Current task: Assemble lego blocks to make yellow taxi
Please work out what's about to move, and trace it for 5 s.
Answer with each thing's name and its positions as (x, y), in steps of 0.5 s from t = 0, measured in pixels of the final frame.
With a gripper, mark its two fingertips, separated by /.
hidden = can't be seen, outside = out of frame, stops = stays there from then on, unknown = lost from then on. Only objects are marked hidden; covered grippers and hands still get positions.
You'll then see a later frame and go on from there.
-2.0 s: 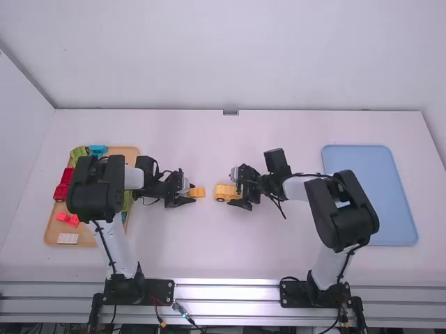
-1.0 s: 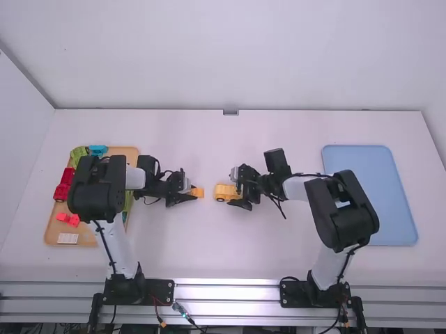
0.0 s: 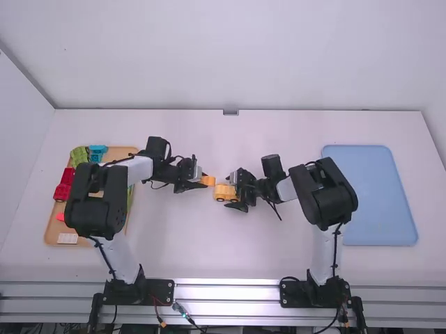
yellow lego brick: (207, 181) (217, 184) (218, 184) (221, 185) (223, 186) (223, 187) (223, 188) stops
robot's left gripper: (207, 178)/(207, 186) (218, 181)/(217, 189) (219, 180)/(218, 188) (224, 182)/(223, 189) (224, 183)/(224, 190) (224, 184)/(224, 192) (224, 186)/(224, 193) (223, 186)/(223, 193) (223, 187)/(223, 195) stops
robot's right gripper: (225, 205)/(226, 180) (228, 202)/(230, 179) (228, 204)/(231, 182) (229, 203)/(232, 182) (228, 204)/(230, 187) (228, 205)/(229, 187) (227, 207)/(228, 184) (222, 200)/(223, 184) (223, 204)/(223, 188) stops

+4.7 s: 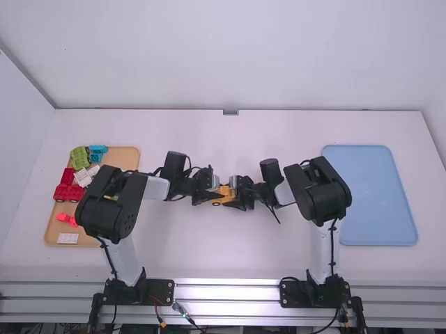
robot's left gripper: (224, 187)/(224, 195) (225, 188)/(225, 196) (225, 189)/(225, 196) (222, 191)/(222, 198) (222, 192)/(223, 199) (223, 191)/(224, 198) (224, 190)/(225, 198) (224, 190)/(225, 197) (223, 190)/(224, 198) (221, 187)/(223, 199) (214, 180)/(220, 204)

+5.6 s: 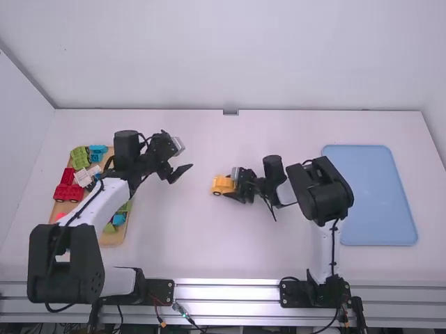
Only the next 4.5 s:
yellow lego brick: (225, 182) (298, 148) (354, 174) (355, 186) hidden hidden hidden (352, 191) stops
yellow lego car base: (225, 186) (298, 152) (353, 178) (353, 190) hidden hidden hidden (350, 193) stops
robot's left gripper: (177, 141)/(192, 165) (171, 137)/(190, 159) (159, 131)/(183, 148) (160, 134)/(183, 151) (159, 134)/(183, 148) (157, 131)/(188, 142) (148, 133)/(179, 139) (134, 173)/(156, 174) (144, 201)/(154, 202) (144, 194)/(146, 194)
robot's right gripper: (224, 193)/(227, 178) (290, 158)/(304, 148) (346, 179)/(364, 180) (344, 187)/(370, 190) (331, 188)/(360, 190) (298, 160)/(329, 150) (287, 156)/(317, 142) (310, 170)/(333, 167) (310, 194)/(321, 194) (317, 193)/(319, 193)

